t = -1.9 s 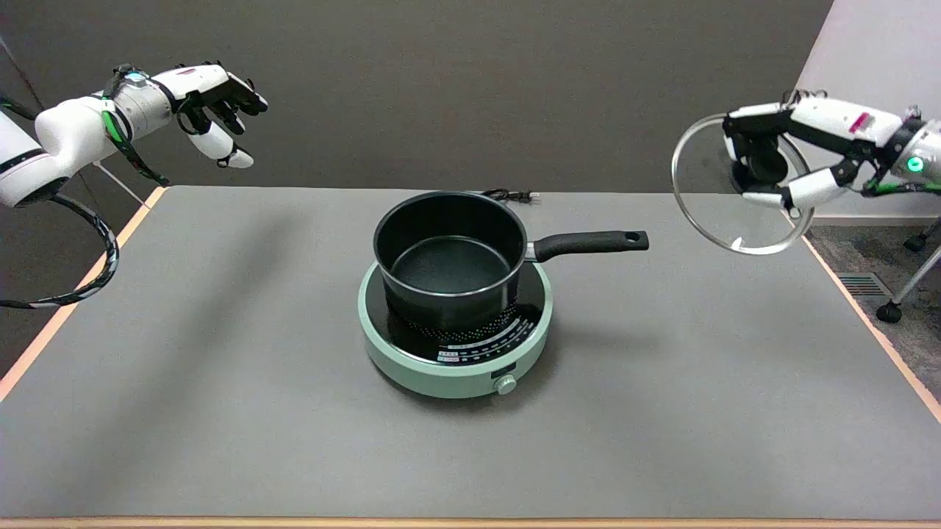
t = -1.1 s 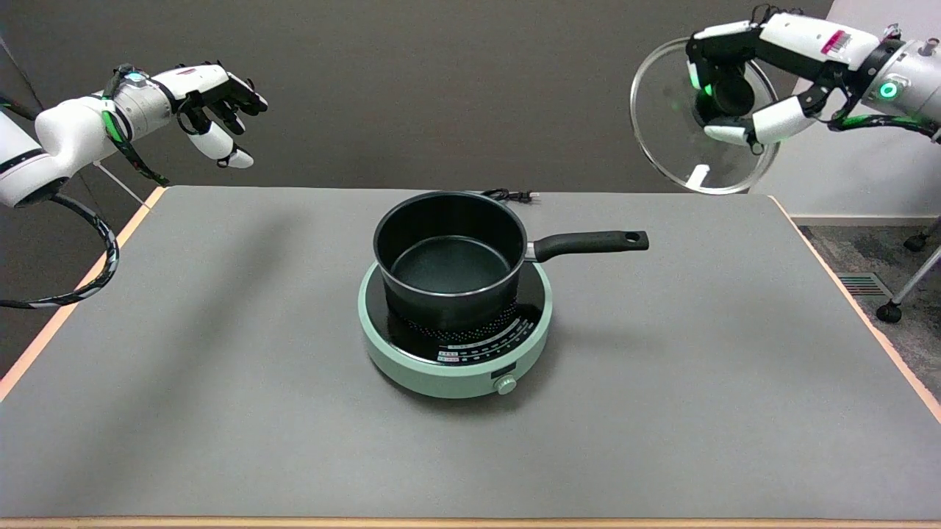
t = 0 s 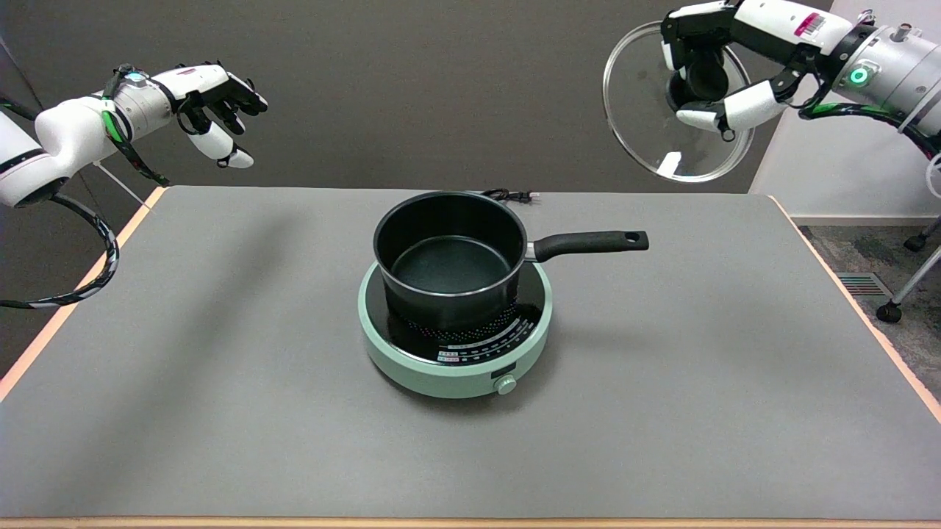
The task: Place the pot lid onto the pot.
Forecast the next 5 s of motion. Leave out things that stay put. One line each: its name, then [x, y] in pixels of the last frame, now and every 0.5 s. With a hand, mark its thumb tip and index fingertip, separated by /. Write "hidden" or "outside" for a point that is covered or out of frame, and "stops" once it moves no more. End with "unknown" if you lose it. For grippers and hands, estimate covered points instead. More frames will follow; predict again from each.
glass pot lid: [679, 101] [623, 101] [563, 104] [513, 123] [499, 155] [485, 187] [476, 213] [479, 229] [465, 222] [446, 219] [439, 227]
right robot hand: [679, 115]/[672, 69] [625, 116]/[613, 70] [568, 119]/[552, 75] [518, 137]/[496, 96] [503, 167]/[479, 130] [488, 197]/[462, 164] [479, 220]/[450, 188] [470, 233]/[444, 204] [456, 226]/[428, 199] [438, 221]/[411, 195] [430, 228]/[403, 202]

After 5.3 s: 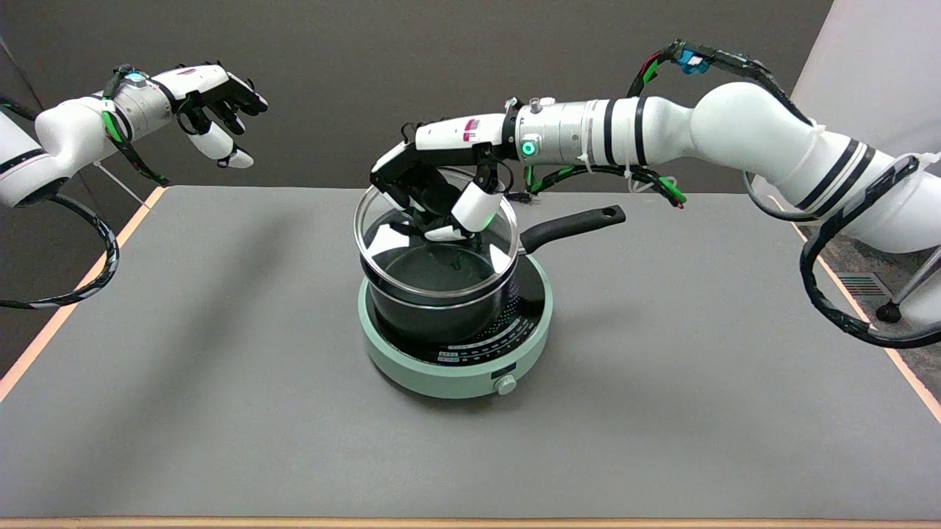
glass pot lid: [437, 232] [438, 237] [437, 242] [439, 244] [441, 242] [445, 233] [456, 232] [455, 242] [449, 251] [444, 256] [441, 255]
right robot hand: [426, 234]/[400, 207] [426, 239]/[400, 213] [423, 242]/[398, 217] [427, 244]/[402, 219] [430, 242]/[405, 219] [435, 234]/[409, 209] [447, 231]/[422, 205] [447, 239]/[421, 214] [437, 248]/[412, 223] [426, 251]/[403, 228] [420, 248]/[398, 229]

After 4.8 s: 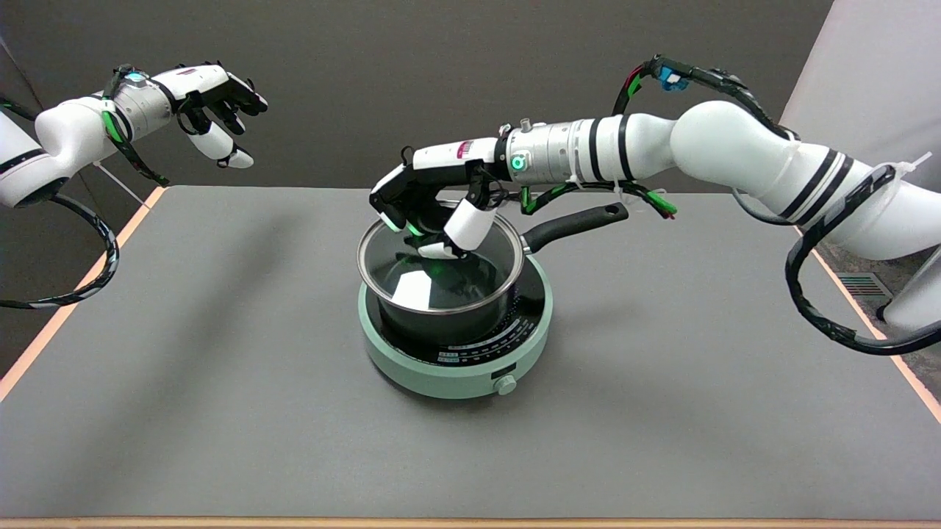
right robot hand: [421, 250]/[398, 229] [419, 246]/[398, 228] [420, 243]/[400, 226] [422, 242]/[401, 225] [426, 243]/[405, 225] [431, 244]/[406, 223] [436, 243]/[398, 218] [437, 207]/[397, 172] [474, 107]/[435, 55] [580, 23]/[558, 4] [690, 22]/[653, 36]

